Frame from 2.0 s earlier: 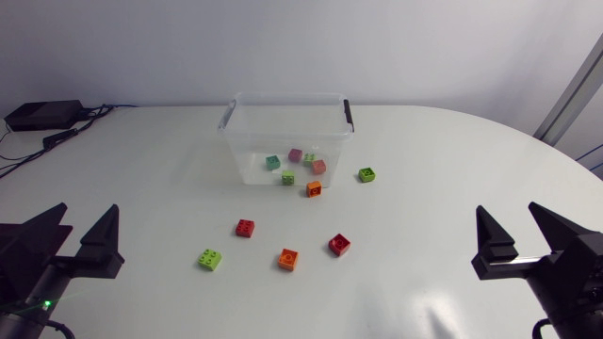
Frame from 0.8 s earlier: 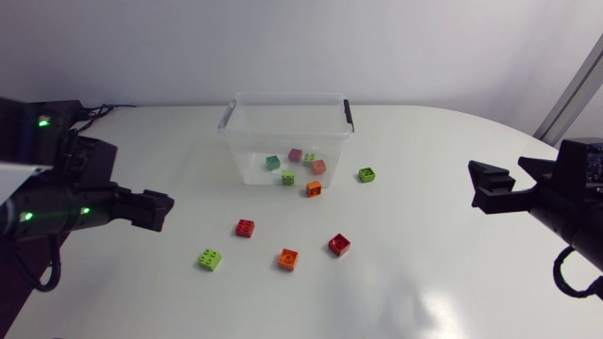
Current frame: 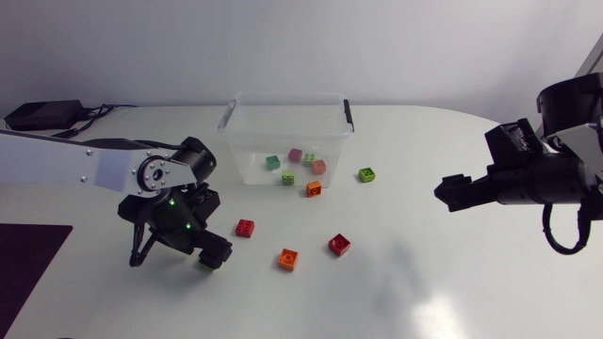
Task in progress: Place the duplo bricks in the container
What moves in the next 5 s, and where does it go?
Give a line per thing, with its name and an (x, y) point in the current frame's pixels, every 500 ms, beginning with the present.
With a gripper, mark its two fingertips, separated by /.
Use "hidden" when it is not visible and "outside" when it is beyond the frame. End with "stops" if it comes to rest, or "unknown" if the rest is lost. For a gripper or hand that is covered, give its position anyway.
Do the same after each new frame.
lime green duplo brick: (210, 259) (210, 261) (214, 216) (219, 167) (225, 118) (237, 102) (251, 93) (261, 125) (269, 168) stops
lime green duplo brick: (367, 174) (367, 174) (367, 174) (367, 174) (367, 174) (367, 175) (386, 145) (375, 94) (355, 39) (328, 60) (312, 98)
robot's left gripper: (191, 256)/(220, 271) (203, 261)/(217, 268) (204, 219)/(216, 225) (211, 164)/(224, 168) (220, 111)/(234, 114) (231, 103)/(244, 106) (246, 98)/(258, 100) (248, 82)/(271, 85) (215, 118)/(251, 126) (199, 202)/(233, 216) (217, 222)/(248, 238)
robot's right gripper: (429, 198)/(470, 190) (419, 195)/(456, 187) (376, 189)/(405, 182) (355, 185)/(382, 177) (358, 176)/(377, 170) (360, 181)/(369, 178) (379, 150)/(390, 147) (370, 121)/(383, 117) (341, 46)/(356, 43) (316, 65)/(329, 61) (302, 82)/(320, 77)

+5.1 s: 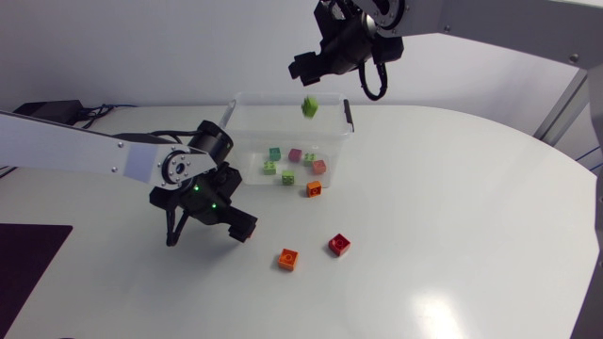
lime green duplo brick: (309, 106) (297, 173) stops
red duplo brick: (245, 228) (245, 228) (245, 229) (247, 207) hidden (236, 87) (246, 80) (254, 88) (264, 155) stops
red duplo brick: (339, 245) (339, 245) (339, 245) (339, 245) hidden hidden hidden hidden (357, 97) (341, 93) (319, 99)
robot's left gripper: (219, 225)/(249, 240) (229, 226)/(254, 234) (238, 232)/(253, 236) (242, 210)/(254, 214) (234, 153)/(249, 157) (228, 88)/(244, 90) (241, 82)/(256, 84) (248, 86)/(267, 89) (230, 97)/(266, 106) (228, 145)/(252, 175) (252, 190)/(255, 234)
robot's right gripper: (299, 84)/(325, 76) (331, 98)/(369, 89) (360, 156)/(398, 145) (341, 222)/(373, 200) (337, 248)/(362, 226) (329, 257)/(351, 236) (333, 255)/(342, 246) (334, 212)/(344, 203) (345, 130)/(358, 123) (329, 98)/(342, 94) (308, 90)/(320, 87)

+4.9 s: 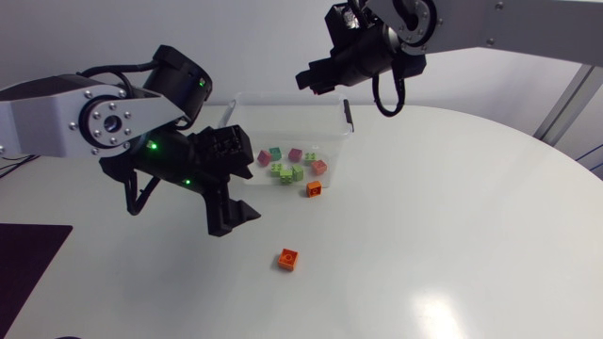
red duplo brick: (319, 87) (319, 151) (318, 153) (318, 153) (318, 153) (318, 153) hidden hidden hidden (318, 152) (318, 152)
orange duplo brick: (288, 259) (288, 259) (288, 259) (288, 259) (283, 254) (272, 208) (259, 151) (253, 133) (252, 128) (261, 92) (269, 61)
robot's left gripper: (251, 181)/(258, 224) (269, 223)/(261, 268) (282, 245)/(270, 285) (290, 251)/(281, 280) (283, 259)/(280, 272) (270, 213)/(271, 226) (256, 155)/(261, 166) (250, 137)/(255, 148) (250, 134)/(255, 145) (257, 105)/(264, 115) (268, 64)/(278, 69)
robot's right gripper: (311, 90)/(323, 86) (308, 93)/(338, 85) (342, 103)/(379, 95) (348, 165)/(384, 152) (322, 200)/(354, 185) (306, 211)/(335, 198) (298, 200)/(327, 190) (306, 196)/(334, 186) (308, 195)/(326, 188) (323, 204)/(333, 199) (341, 164)/(355, 159)

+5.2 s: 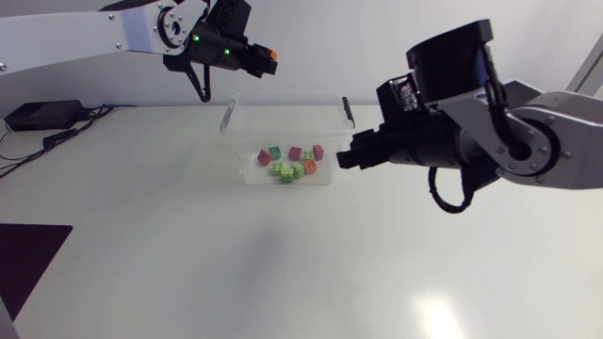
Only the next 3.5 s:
orange duplo brick: (269, 57) (275, 104) (281, 152) (282, 161) stops
orange duplo brick: hidden hidden hidden (301, 97) (310, 159) (312, 174) stops
robot's left gripper: (265, 65)/(275, 69) (231, 81)/(260, 90) (177, 63)/(215, 74) (141, 73)/(183, 86) (74, 91)/(125, 102) (32, 116)/(91, 127) (14, 132)/(79, 141) (31, 164)/(94, 169)
robot's right gripper: (352, 150)/(366, 146) (365, 60)/(383, 57) (309, 52)/(325, 50) (286, 87)/(308, 80) (296, 84)/(336, 70) (401, 67)/(459, 54) (494, 114)/(566, 104) (499, 164)/(567, 159)

